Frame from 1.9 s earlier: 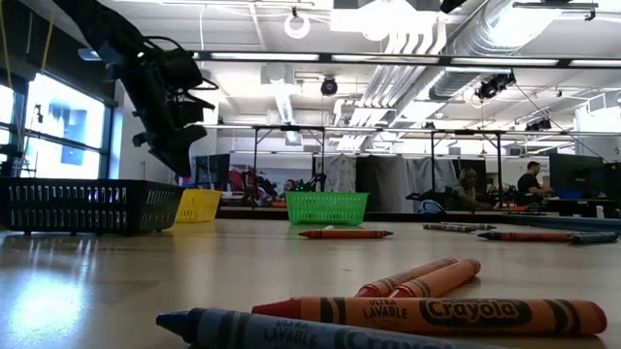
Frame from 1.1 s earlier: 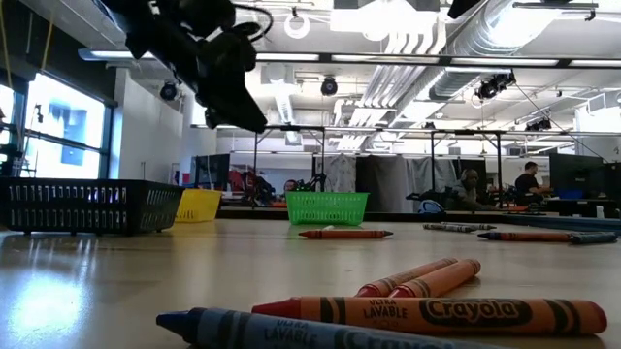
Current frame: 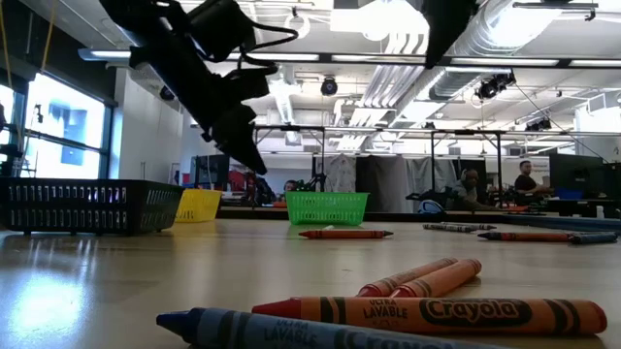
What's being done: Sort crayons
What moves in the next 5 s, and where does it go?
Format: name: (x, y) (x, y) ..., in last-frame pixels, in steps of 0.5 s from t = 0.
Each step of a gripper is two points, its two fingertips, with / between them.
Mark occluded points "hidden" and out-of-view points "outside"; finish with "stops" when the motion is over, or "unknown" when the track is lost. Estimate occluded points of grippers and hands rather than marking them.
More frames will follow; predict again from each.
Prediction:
purple crayon: (328, 229) (328, 229) (328, 229) (328, 229) (328, 229) (328, 229) (329, 229) (333, 230) (330, 224) (320, 193) (310, 163)
robot's left gripper: (260, 171)/(262, 173) (207, 159)/(208, 161) (203, 131)/(204, 131) (193, 136)/(194, 136) stops
robot's right gripper: (428, 70)/(428, 70) (365, 129)/(366, 129) (360, 160)/(354, 159) (341, 208)/(328, 200) (348, 214)/(327, 205) (348, 233)/(325, 224) (349, 235)/(334, 230) (347, 235)/(341, 233) (344, 233)/(344, 233) (333, 213)/(333, 213) (315, 165)/(315, 165)

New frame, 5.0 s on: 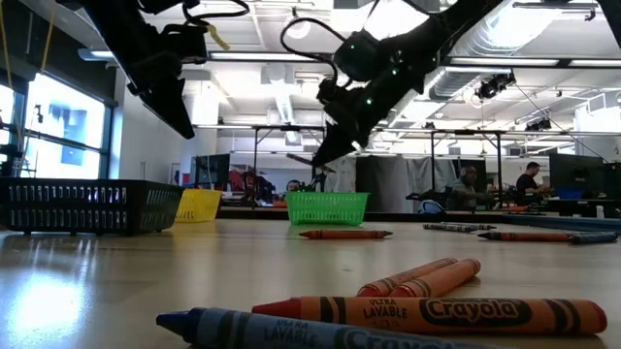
purple crayon: (310, 163) (336, 177) (340, 180) (338, 180) (338, 180) hidden hidden hidden hidden hidden hidden
robot's left gripper: (191, 137)/(193, 137) (192, 137)/(193, 137) (192, 137)/(193, 137) (192, 137)/(193, 137) (191, 137)/(193, 137) (191, 138)/(192, 137) (223, 150)/(223, 149) (287, 206)/(285, 209) (327, 210)/(326, 214) (349, 195)/(349, 199) (354, 198)/(354, 200)
robot's right gripper: (315, 165)/(315, 165) (340, 177)/(341, 177) (341, 182)/(343, 182) (339, 181)/(341, 181) (340, 181)/(341, 181) (330, 174)/(337, 175) (362, 141)/(365, 144) (458, 139)/(458, 137) (514, 124)/(515, 121) (490, 133)/(493, 138) (481, 131)/(483, 135)

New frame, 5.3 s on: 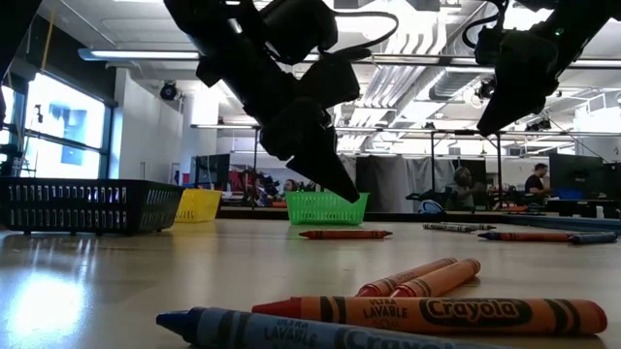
red crayon with orange wrapper: (343, 234) (348, 235) (353, 236) (340, 235) (302, 192) (185, 149) (113, 178) hidden hidden hidden hidden
robot's left gripper: (356, 198)/(356, 199) (349, 241)/(348, 244) (336, 252)/(335, 254) (324, 250)/(324, 250) (301, 194)/(301, 194) (165, 142)/(165, 142) (100, 189)/(100, 189) (98, 192)/(97, 192) (101, 176)/(100, 174) (273, 94)/(274, 89) (323, 168)/(322, 168)

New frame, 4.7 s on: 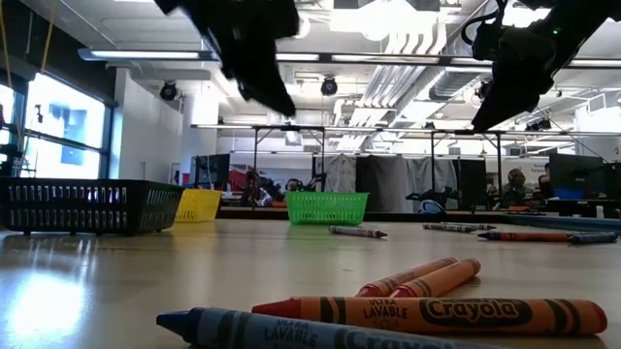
purple crayon: (357, 232) (357, 232) (357, 232) (357, 232) (360, 232) (365, 232) (366, 231) (365, 226) (353, 193) (335, 164) (325, 180)
robot's left gripper: (294, 123)/(294, 120) (340, 185)/(339, 188) (353, 219)/(349, 227) (352, 218)/(349, 225) (337, 228)/(333, 231) (330, 232)/(329, 233) (335, 231)/(334, 231) (331, 243)/(331, 243) (337, 188)/(337, 188) (310, 169)/(310, 169) (306, 186)/(306, 186)

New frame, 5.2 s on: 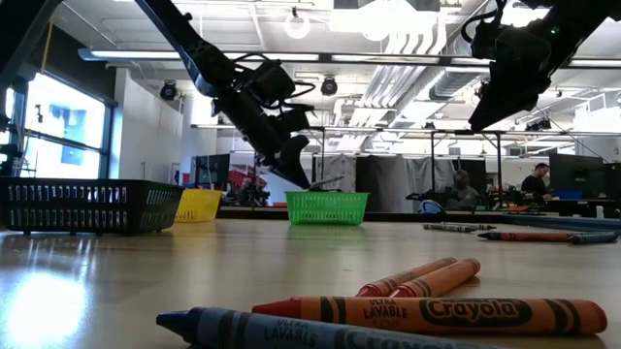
purple crayon: (449, 228) (449, 228) (449, 228) (449, 228) (449, 228) (449, 228) (431, 208) (364, 149) (330, 173) hidden hidden
robot's left gripper: (305, 186)/(306, 186) (306, 182)/(310, 183) (334, 93)/(335, 87) (306, 37)/(306, 30) (287, 10)/(286, 1) (281, 4)/outside (280, 5)/outside (279, 7)/outside (270, 20)/(269, 12) (262, 34)/(261, 28) (257, 42)/(255, 35)
robot's right gripper: (472, 125)/(474, 130) (472, 125)/(474, 130) (474, 150)/(481, 152) (465, 208)/(472, 207) (452, 232)/(459, 230) (451, 236)/(455, 235) (445, 223)/(445, 223) (358, 140)/(358, 140) (331, 183)/(332, 183) (325, 187)/(330, 188) (366, 159)/(372, 161)

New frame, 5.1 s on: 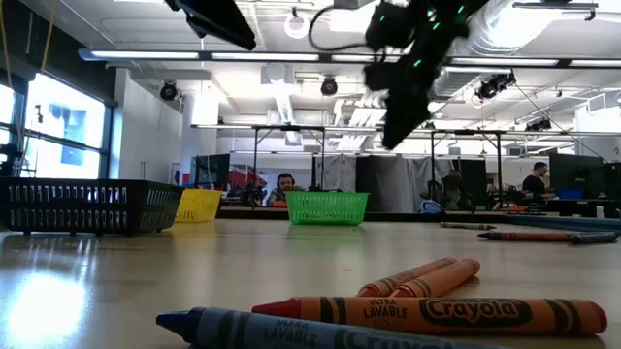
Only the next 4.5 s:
robot's right gripper: (388, 146)/(393, 149) (503, 168)/(503, 169) (587, 214)/(578, 212) (595, 215)/(577, 211) (588, 215)/(577, 212) (517, 209)/(508, 206) (506, 235)/(497, 229) (503, 235)/(494, 229) (488, 219)/(481, 216) (508, 223)/(501, 220)

